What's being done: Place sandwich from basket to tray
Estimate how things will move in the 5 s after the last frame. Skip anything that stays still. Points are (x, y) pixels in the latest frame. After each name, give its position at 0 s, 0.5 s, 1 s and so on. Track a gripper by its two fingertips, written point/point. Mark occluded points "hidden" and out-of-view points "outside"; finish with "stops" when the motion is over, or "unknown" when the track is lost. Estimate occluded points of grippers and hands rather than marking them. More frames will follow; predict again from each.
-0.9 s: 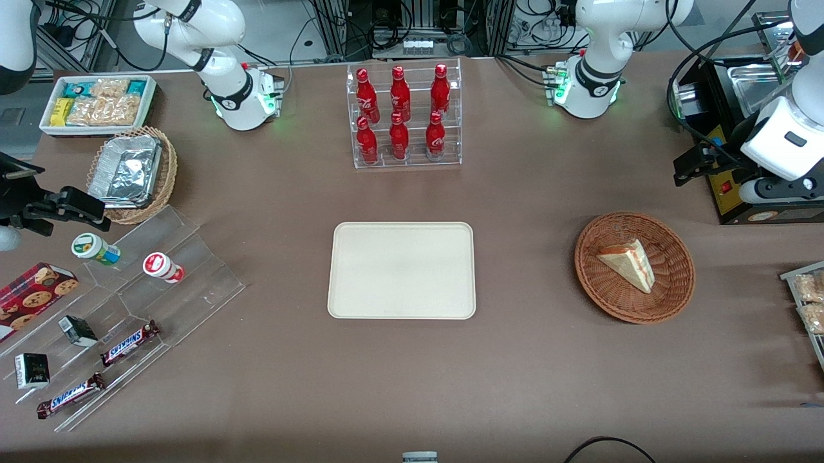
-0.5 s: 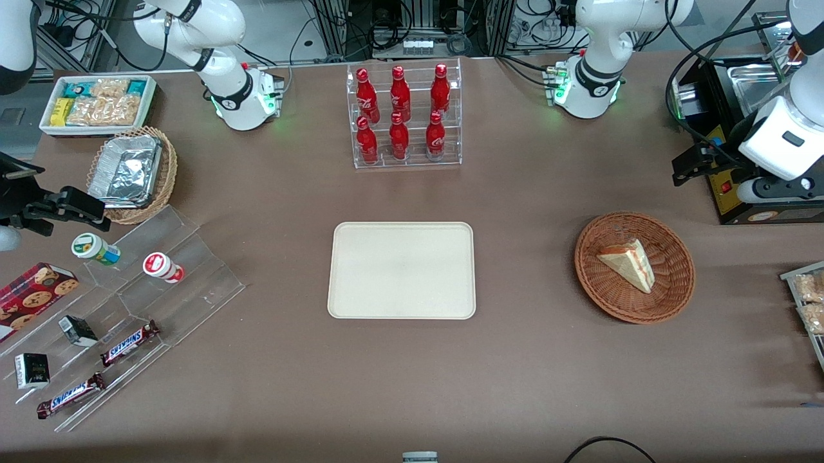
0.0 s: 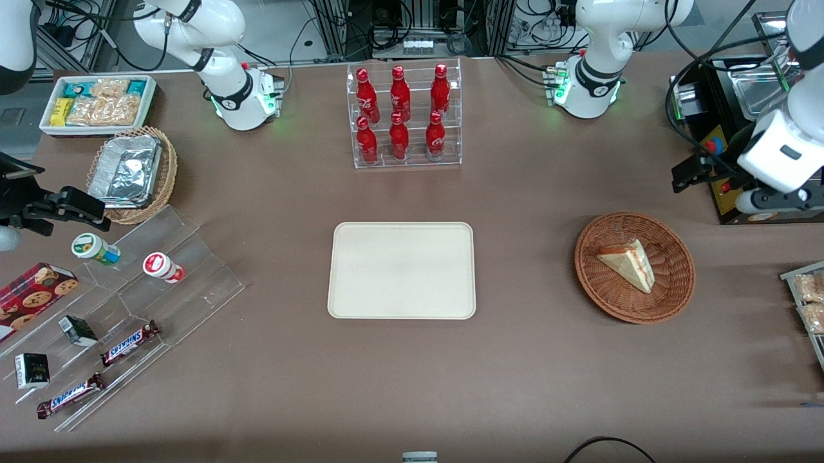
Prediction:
triangular sandwich: (628, 264) (628, 264) (628, 264) (628, 264) (628, 264) (628, 264) (625, 261) (587, 261) (533, 266) (478, 269) (455, 267)
gripper: (677, 189)/(729, 185) (669, 227)/(714, 215) (640, 251)/(674, 233) (619, 252)/(648, 233) (620, 261)/(647, 242) (615, 267)/(637, 249) (624, 258)/(634, 250) (594, 249)/(603, 245) (526, 249)/(539, 247) (469, 254)/(478, 254) (446, 252)/(456, 253)

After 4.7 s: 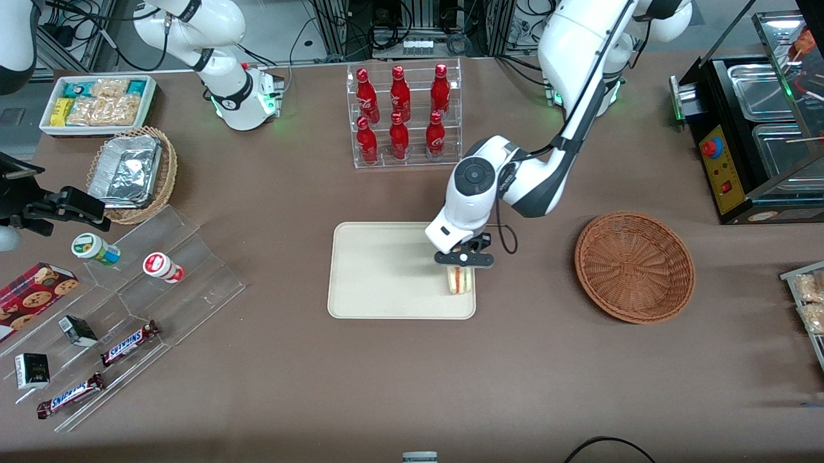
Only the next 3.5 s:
gripper: (454, 253)/(463, 253) (440, 251)/(450, 252) (438, 252)/(451, 254) (435, 252)/(458, 256) (443, 257)/(478, 259) (502, 257)/(543, 253) (586, 247)/(631, 241) (646, 209)/(696, 204)

